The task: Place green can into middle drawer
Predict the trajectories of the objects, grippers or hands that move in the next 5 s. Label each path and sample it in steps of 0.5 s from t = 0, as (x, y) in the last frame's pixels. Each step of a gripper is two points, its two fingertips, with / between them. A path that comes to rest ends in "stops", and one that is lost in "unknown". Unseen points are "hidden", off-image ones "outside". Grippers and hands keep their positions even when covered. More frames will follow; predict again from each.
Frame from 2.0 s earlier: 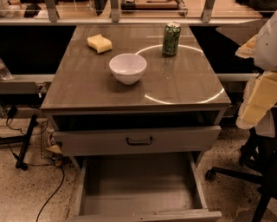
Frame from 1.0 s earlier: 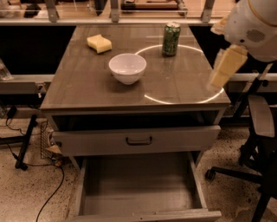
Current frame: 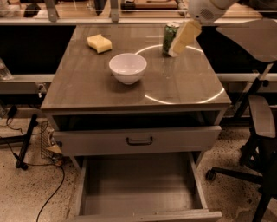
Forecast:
green can: (171, 39) (171, 39) (171, 39) (171, 39) (171, 39) (175, 37) (173, 32) (162, 38) (160, 39) (170, 44) (181, 64)
gripper with yellow fingers: (171, 55)/(180, 9) (170, 53)/(179, 14) (170, 48)/(178, 16) (164, 46)/(172, 21) (160, 42)/(169, 27) (166, 38)/(170, 29) (165, 34)/(168, 26) (154, 41)/(158, 32) (151, 42)/(156, 33) (162, 47)/(166, 37) (173, 68)/(176, 55)

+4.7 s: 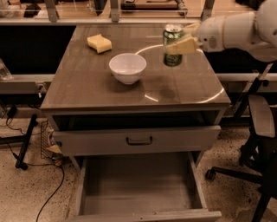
green can: (173, 45) (185, 73) (188, 91) (189, 106) (187, 128) (183, 147) (174, 152) (163, 160) (161, 169) (160, 176) (155, 181)
gripper with yellow fingers: (165, 49)/(169, 38) (176, 77)/(180, 64) (180, 98)/(183, 83) (180, 114)/(183, 97) (179, 138)/(182, 117) (175, 157)/(179, 134) (167, 163)/(171, 138) (158, 170)/(160, 147) (157, 179)/(159, 157) (155, 186)/(158, 165) (150, 189)/(154, 170)

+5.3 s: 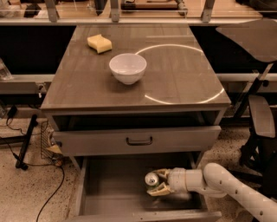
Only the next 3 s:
gripper with yellow fingers: (147, 192)/(151, 173) (148, 197)/(154, 169) (149, 202)/(156, 165) (159, 203)/(166, 161) (172, 187)/(181, 156) (192, 173)/(198, 155) (213, 160)/(214, 155)

